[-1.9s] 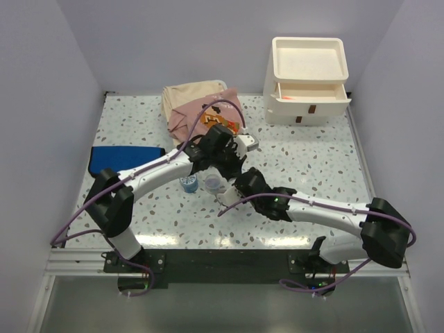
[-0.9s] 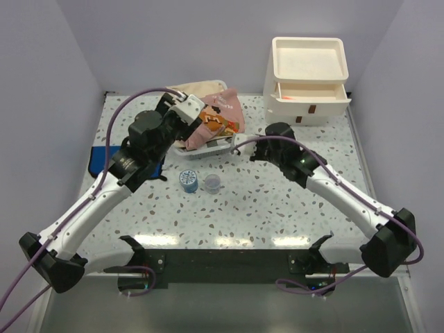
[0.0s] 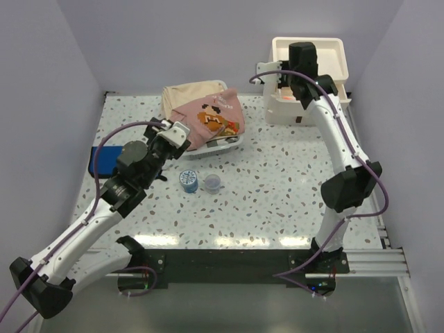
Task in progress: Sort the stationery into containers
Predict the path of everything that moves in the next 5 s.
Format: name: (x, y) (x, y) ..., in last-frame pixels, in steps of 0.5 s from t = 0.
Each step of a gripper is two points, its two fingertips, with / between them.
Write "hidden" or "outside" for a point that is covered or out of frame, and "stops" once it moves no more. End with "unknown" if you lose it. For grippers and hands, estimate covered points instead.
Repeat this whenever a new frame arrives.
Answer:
robot's left gripper: (166, 119)/(184, 131) (167, 120)/(185, 132) (169, 121)/(187, 133) (170, 121)/(187, 133) (172, 122)/(190, 135) (175, 124)/(193, 136) (175, 124)/(192, 136) (175, 126)/(192, 138) (174, 125)/(191, 137) stops
robot's right gripper: (302, 66)/(302, 65) (314, 77)/(314, 76) (314, 84)/(314, 83) (315, 89)/(314, 83) (320, 85)/(318, 75) (325, 96)/(325, 96) (321, 105)/(321, 105) (316, 102)/(316, 102) (312, 103)/(312, 103) (310, 89)/(310, 89) (300, 82)/(300, 82)

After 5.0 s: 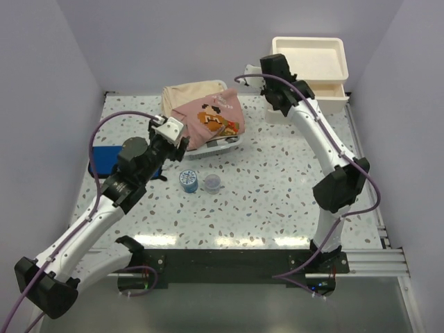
cream top drawer with brown handle: (309, 97) (309, 95) (308, 91) (307, 88) stops
clear plastic jar: (212, 183) (212, 183) (212, 183) (212, 183) (212, 183) (212, 183) (212, 183) (212, 183) (212, 183) (230, 123) hidden
robot's left gripper: (172, 125)/(189, 136) (178, 127)/(194, 137) (182, 124)/(198, 134) (182, 122)/(198, 131) (173, 121)/(194, 132) (160, 128)/(184, 140) (150, 141)/(174, 153) (135, 143)/(161, 152) (135, 144)/(161, 152) (137, 140)/(162, 149) (142, 142)/(167, 150)
robot's right gripper: (293, 82)/(293, 81) (310, 115)/(310, 115) (314, 103)/(314, 103) (311, 89)/(311, 89) (304, 121)/(331, 116) (295, 150)/(319, 142) (236, 186)/(240, 165) (214, 190)/(211, 169) (212, 188)/(209, 178) (219, 148)/(218, 132) (251, 72)/(262, 58)

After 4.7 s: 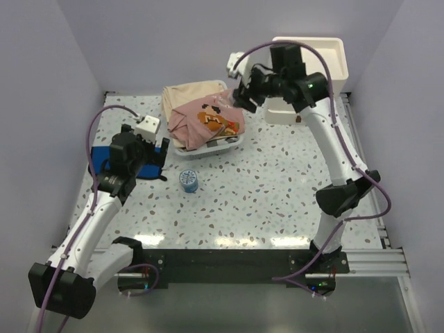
clear plastic jar: (237, 99) hidden hidden hidden (292, 60) stops
blue jar with patterned lid: (189, 181) (189, 181) (189, 181) (189, 181) (189, 181) (189, 181) (189, 181) (189, 181) (196, 165) (218, 119) hidden
robot's left gripper: (139, 139)/(164, 148) (143, 143)/(168, 151) (146, 144)/(170, 152) (147, 146)/(171, 154) (150, 147)/(173, 155) (140, 144)/(165, 151) (128, 148)/(154, 151) (121, 154)/(148, 155) (122, 156)/(149, 156) (124, 151)/(150, 152) (130, 148)/(156, 150)
robot's right gripper: (234, 103)/(239, 87) (259, 66)/(272, 55) (286, 52)/(302, 44) (285, 58)/(300, 52) (283, 52)/(307, 45) (225, 130)/(231, 104) (197, 188)/(188, 165) (189, 190)/(180, 169) (191, 190)/(185, 178) (199, 151)/(199, 136) (264, 56)/(280, 43)

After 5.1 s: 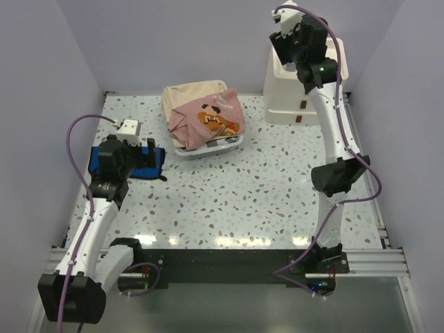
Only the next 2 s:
robot's left gripper: (131, 148)/(156, 150) (135, 152)/(159, 154) (137, 155)/(161, 158) stops
robot's right gripper: (285, 46)/(302, 36) (326, 38)/(346, 33) (332, 48)/(350, 47) (333, 49)/(352, 49) (326, 49)/(344, 50)

